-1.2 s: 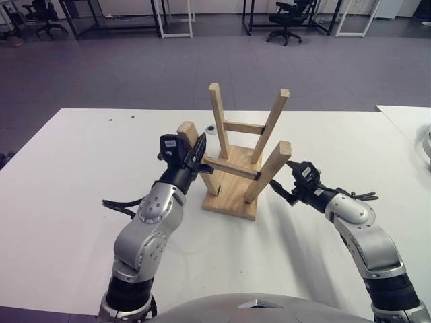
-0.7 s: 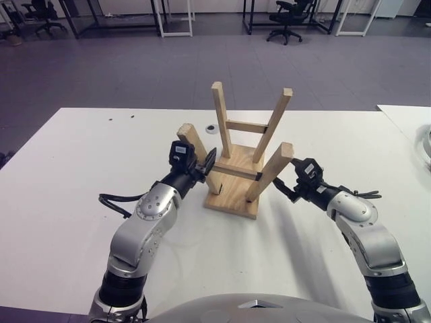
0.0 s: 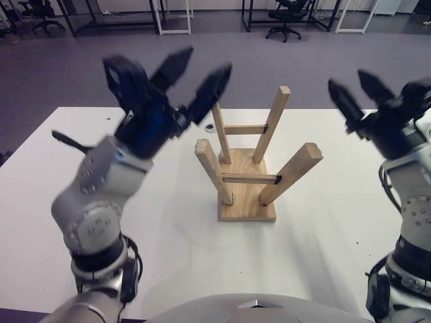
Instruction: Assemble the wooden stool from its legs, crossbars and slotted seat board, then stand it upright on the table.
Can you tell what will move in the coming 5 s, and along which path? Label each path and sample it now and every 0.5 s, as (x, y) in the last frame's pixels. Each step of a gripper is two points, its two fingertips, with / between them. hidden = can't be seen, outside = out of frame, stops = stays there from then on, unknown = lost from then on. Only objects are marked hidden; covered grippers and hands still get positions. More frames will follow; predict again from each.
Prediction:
wooden stool: (250, 164) (251, 166) (235, 169) (224, 181) (229, 181) (233, 177) (238, 168) (240, 179) (240, 179) (238, 181) (234, 183)
left gripper: (193, 46)/(231, 63) (210, 94)/(236, 108) (151, 107)/(171, 111) (158, 178)/(171, 197) (165, 193)/(180, 212) (153, 187)/(172, 201) (163, 189)/(180, 208) (158, 187)/(170, 212) (185, 188)/(196, 210) (188, 181)/(197, 195) (185, 173)/(192, 177)
right gripper: (329, 79)/(358, 70) (290, 109)/(314, 101) (257, 173)/(269, 162) (268, 172)/(282, 162) (276, 186)/(290, 173) (291, 203)/(309, 192) (292, 203)/(309, 189) (307, 215)/(319, 192) (283, 214)/(294, 195) (283, 198)/(293, 186) (289, 177)/(297, 175)

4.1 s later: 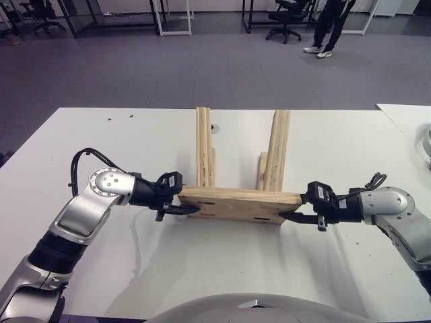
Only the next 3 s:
wooden stool: (240, 179) (237, 181) (234, 183) (230, 185) (202, 183) stops
left gripper: (191, 188)/(201, 209) (187, 180)/(196, 191) (184, 172)/(191, 173) (181, 164)/(186, 155) (97, 146)/(115, 143) (97, 143)/(118, 142) (97, 140)/(121, 140)
right gripper: (278, 214)/(290, 195) (284, 194)/(294, 184) (291, 173)/(298, 173) (297, 153)/(302, 161) (327, 147)/(346, 152) (324, 144)/(346, 147) (322, 140)/(346, 142)

